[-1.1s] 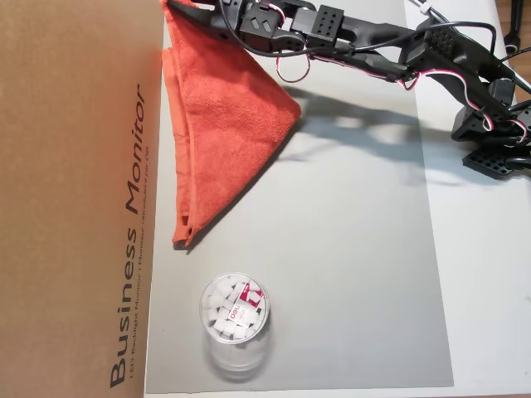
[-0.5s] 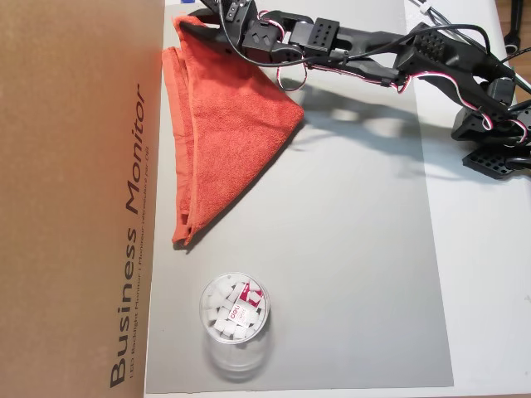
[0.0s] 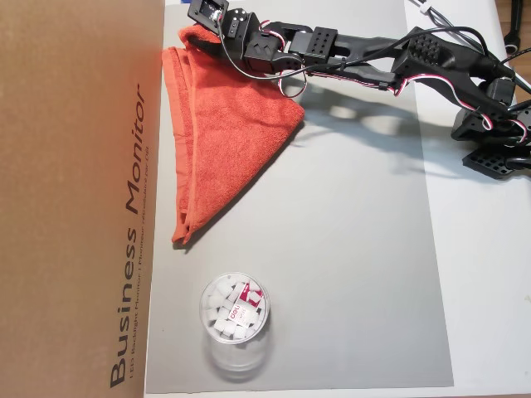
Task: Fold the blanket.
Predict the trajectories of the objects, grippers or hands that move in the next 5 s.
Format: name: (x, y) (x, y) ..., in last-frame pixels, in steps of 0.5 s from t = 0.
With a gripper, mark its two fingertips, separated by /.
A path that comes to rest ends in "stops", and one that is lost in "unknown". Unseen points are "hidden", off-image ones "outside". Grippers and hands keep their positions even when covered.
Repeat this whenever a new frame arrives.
gripper: (187, 35)/(188, 30) (185, 38)/(191, 17) (172, 26)/(177, 8) (184, 64)/(184, 62) (197, 84)/(197, 82) (205, 109)/(205, 107) (212, 115)/(212, 113) (208, 110)/(208, 108) (195, 85)/(196, 83) (231, 76)/(231, 74) (277, 78)/(277, 76)

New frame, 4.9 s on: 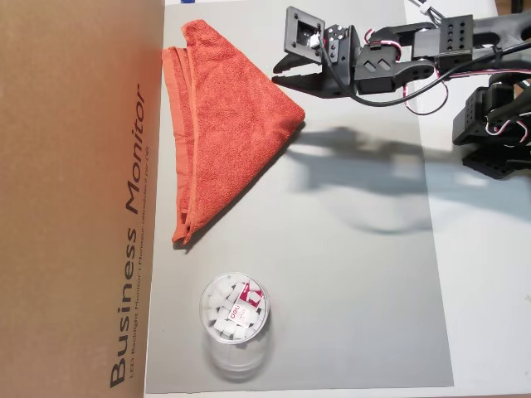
gripper: (270, 76)/(270, 74) (304, 85)/(304, 83) (337, 98)/(337, 96) (362, 114)/(362, 112) (367, 124)/(367, 122) (376, 133)/(376, 131) (392, 137)/(392, 135) stops

